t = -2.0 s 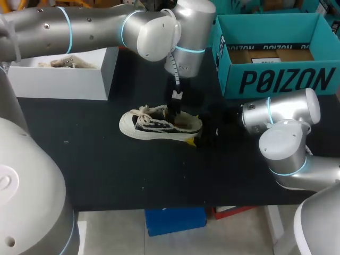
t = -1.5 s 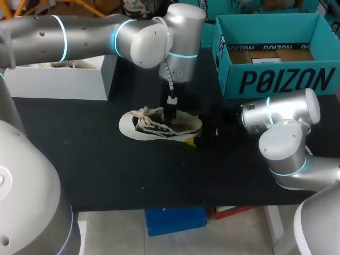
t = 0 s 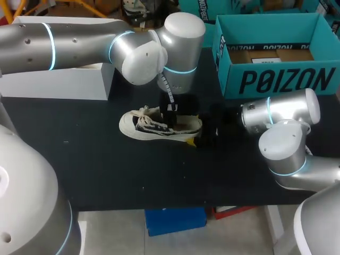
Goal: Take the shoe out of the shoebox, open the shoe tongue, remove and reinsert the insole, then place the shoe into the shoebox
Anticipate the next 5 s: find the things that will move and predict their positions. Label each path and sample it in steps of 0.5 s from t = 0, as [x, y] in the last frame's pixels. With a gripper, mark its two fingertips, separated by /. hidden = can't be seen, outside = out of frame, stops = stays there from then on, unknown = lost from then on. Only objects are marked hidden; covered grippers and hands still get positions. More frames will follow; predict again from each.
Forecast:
robot's left gripper: [168, 129]/[168, 131] [170, 130]/[170, 134] [168, 127]/[168, 131] [171, 130]/[171, 135] [171, 128]/[171, 129] [171, 124]/[171, 124] [162, 126]/[162, 127] [164, 131]/[164, 132] [168, 133]/[168, 133] [167, 130]/[167, 130] [165, 129]/[165, 129]

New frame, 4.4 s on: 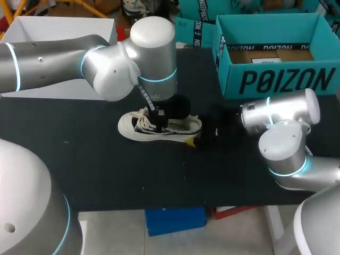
robot's left gripper: [167, 131]/[167, 131] [165, 130]/[165, 130] [163, 128]/[163, 128] [161, 126]/[161, 126] [158, 125]/[158, 125] [172, 118]/[170, 130] [188, 119]/[182, 143] [190, 115]/[185, 137] [194, 115]/[190, 133] [201, 111]/[198, 127] [199, 105]/[197, 121]

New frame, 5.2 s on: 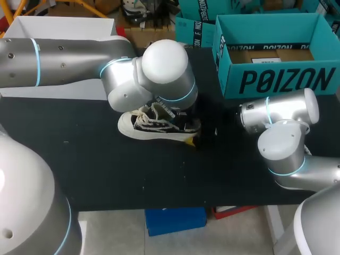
blue-bottomed insole: [163, 122] [164, 120] [168, 116] [176, 110] [177, 112] [178, 113] [180, 113] [184, 112] [185, 117] [186, 128] [181, 125]
robot's left gripper: [195, 110]/[194, 118] [192, 115]/[192, 118] [198, 109]/[197, 112] [208, 96]/[208, 99] [204, 91]/[203, 93] [202, 94]/[200, 96] [198, 100]/[196, 102] [199, 81]/[197, 84] [192, 83]/[191, 86] [186, 93]/[186, 96] [181, 89]/[181, 92]

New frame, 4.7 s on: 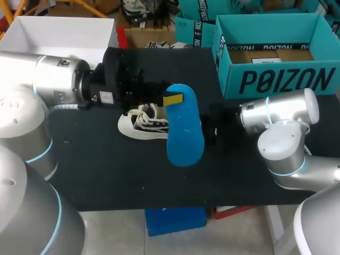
robot's right gripper: [186, 140]/[190, 124] [187, 140]/[190, 124] [197, 134]/[200, 114] [203, 124]/[202, 104] [199, 118]/[196, 97] [195, 118]/[190, 97] [195, 118]/[191, 98] [195, 116]/[192, 96] [202, 117]/[203, 97] [211, 117]/[212, 96] [215, 119]/[215, 99]

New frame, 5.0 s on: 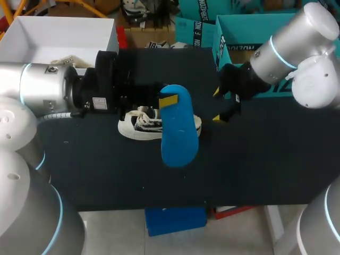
black and white sneaker: [160, 123] [160, 123] [160, 123] [160, 123] [160, 123] [160, 123] [160, 123] [160, 123] [160, 123] [161, 122] [166, 115]
robot's right gripper: [215, 119]/[215, 99] [216, 125]/[216, 105] [214, 130]/[215, 110] [215, 131]/[216, 111] [210, 118]/[210, 98] [197, 115]/[196, 95] [182, 116]/[181, 96] [175, 121]/[173, 103] [173, 121]/[171, 112] [172, 117]/[172, 116] [175, 110]/[175, 110]

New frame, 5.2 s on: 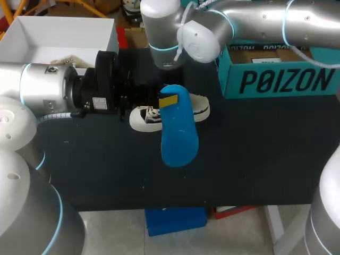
black and white sneaker: [169, 111] [174, 98] [177, 92] [177, 95] [178, 105] [179, 111] [179, 114] stops
robot's right gripper: [180, 104]/[180, 103] [187, 88]/[188, 87] [191, 89]/[192, 88] [192, 100]/[193, 100] [191, 112]/[192, 112] [193, 122]/[195, 122] [186, 125]/[204, 123] [193, 112]/[219, 111] [205, 96]/[231, 99] [214, 90]/[239, 96] [216, 87]/[238, 98]

